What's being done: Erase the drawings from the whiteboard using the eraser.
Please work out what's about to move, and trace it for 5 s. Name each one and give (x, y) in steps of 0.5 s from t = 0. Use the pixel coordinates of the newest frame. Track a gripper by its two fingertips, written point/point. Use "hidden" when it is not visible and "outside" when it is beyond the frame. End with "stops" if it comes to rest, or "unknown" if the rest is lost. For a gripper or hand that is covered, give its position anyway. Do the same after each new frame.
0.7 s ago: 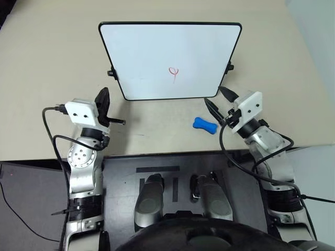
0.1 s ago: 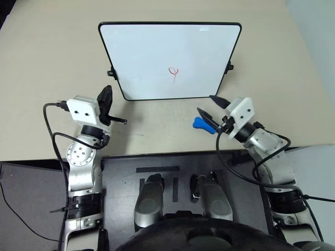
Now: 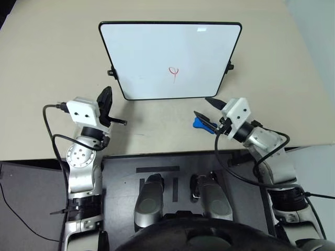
blue bone-shaped eraser: (205, 125) (207, 124) (208, 123) (207, 119) (205, 114) (195, 102) (175, 80) (168, 70) (166, 75) (161, 67) (169, 74)
left gripper: (108, 86)/(110, 87) (110, 89)/(113, 89) (113, 91)/(115, 92) (114, 91)/(116, 92) (115, 90)/(117, 91) (115, 90)/(117, 90) (114, 90)/(116, 91) (114, 89)/(117, 90) (116, 88)/(118, 88) (116, 86)/(119, 87) (117, 85)/(120, 86)
right gripper: (194, 111)/(205, 98) (197, 120)/(206, 107) (201, 129)/(208, 116) (200, 126)/(206, 115) (199, 117)/(203, 111) (190, 102)/(193, 100) (170, 76)/(172, 80) (163, 66)/(165, 71) (161, 71)/(163, 77) (156, 64)/(158, 70) (165, 72)/(167, 75)

